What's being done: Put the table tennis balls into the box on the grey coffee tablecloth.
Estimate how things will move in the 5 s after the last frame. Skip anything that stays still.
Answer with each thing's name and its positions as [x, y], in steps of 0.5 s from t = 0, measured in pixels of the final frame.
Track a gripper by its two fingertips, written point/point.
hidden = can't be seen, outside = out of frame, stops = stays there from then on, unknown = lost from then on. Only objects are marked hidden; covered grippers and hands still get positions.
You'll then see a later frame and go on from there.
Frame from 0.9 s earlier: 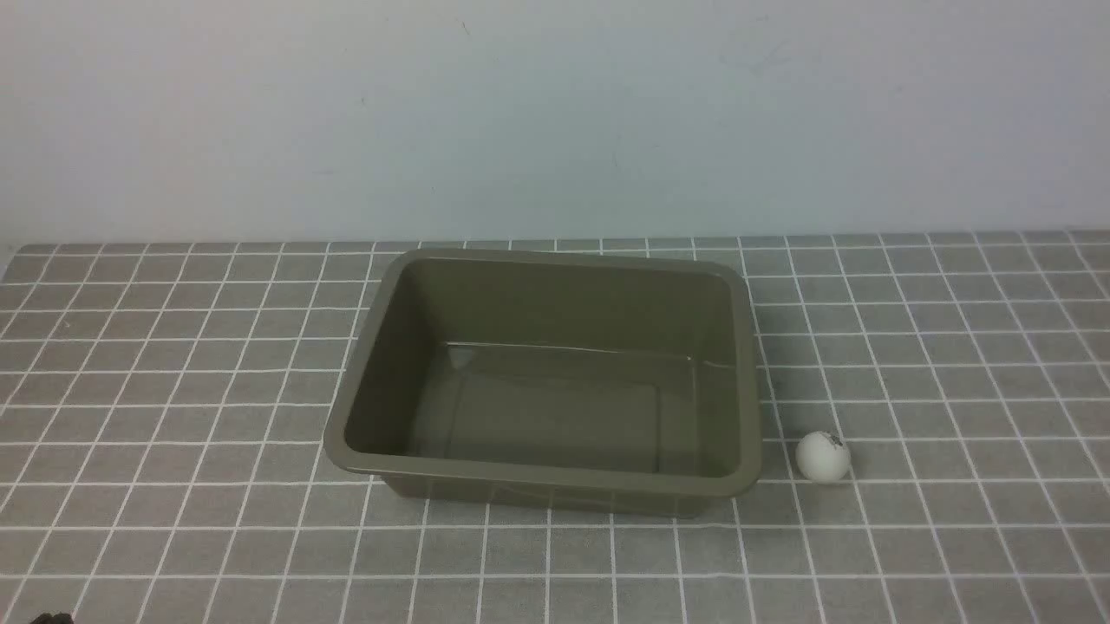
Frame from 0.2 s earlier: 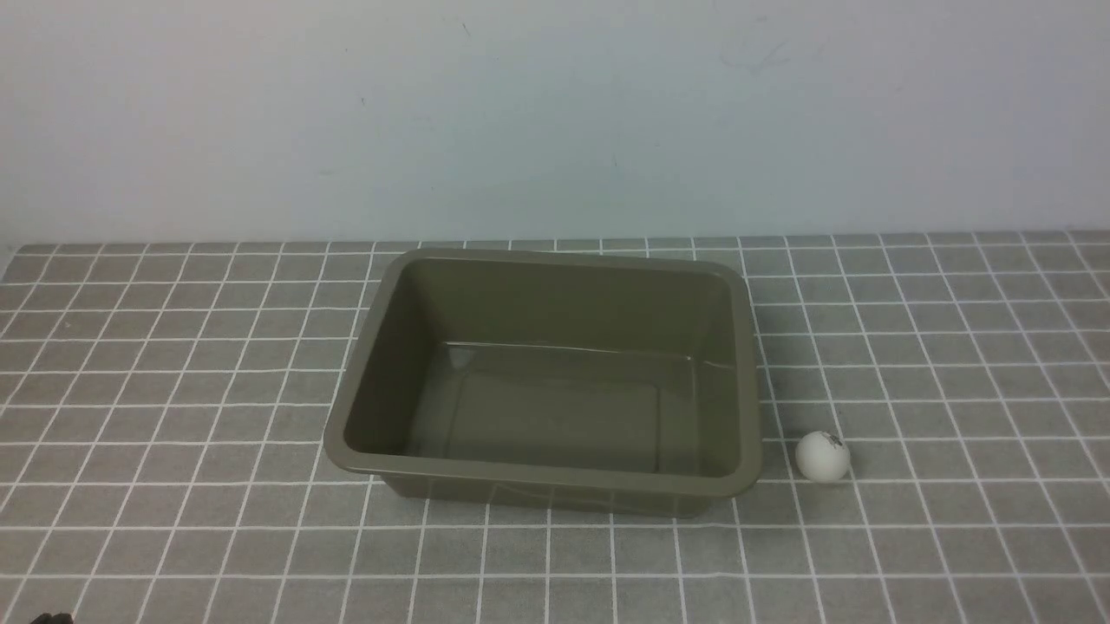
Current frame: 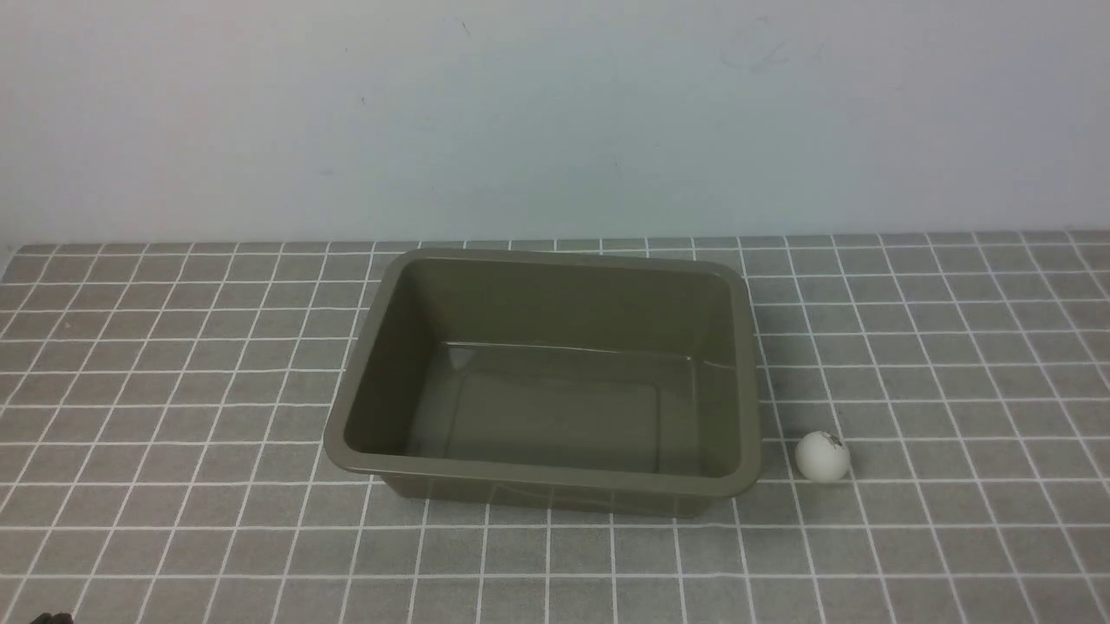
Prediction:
white table tennis ball: [822, 456] [822, 456] [822, 456] [822, 456] [822, 456] [857, 430] [675, 431] [576, 408] [537, 367] [522, 347] [524, 353]
robot's right gripper: outside outside outside [921, 409]/[923, 409] [811, 418]/[866, 418] [825, 422]/[870, 420] [640, 325]/[695, 319] [864, 145]/[866, 144] outside outside outside

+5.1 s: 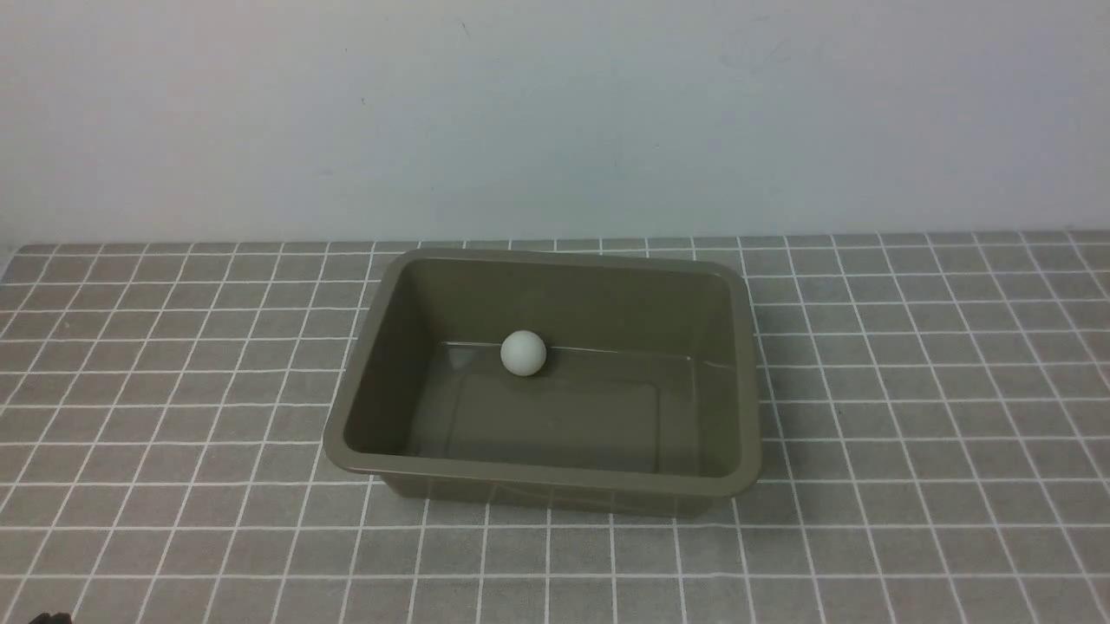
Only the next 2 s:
white table tennis ball: [524, 354] [533, 356] [543, 357] [549, 357] [553, 359]

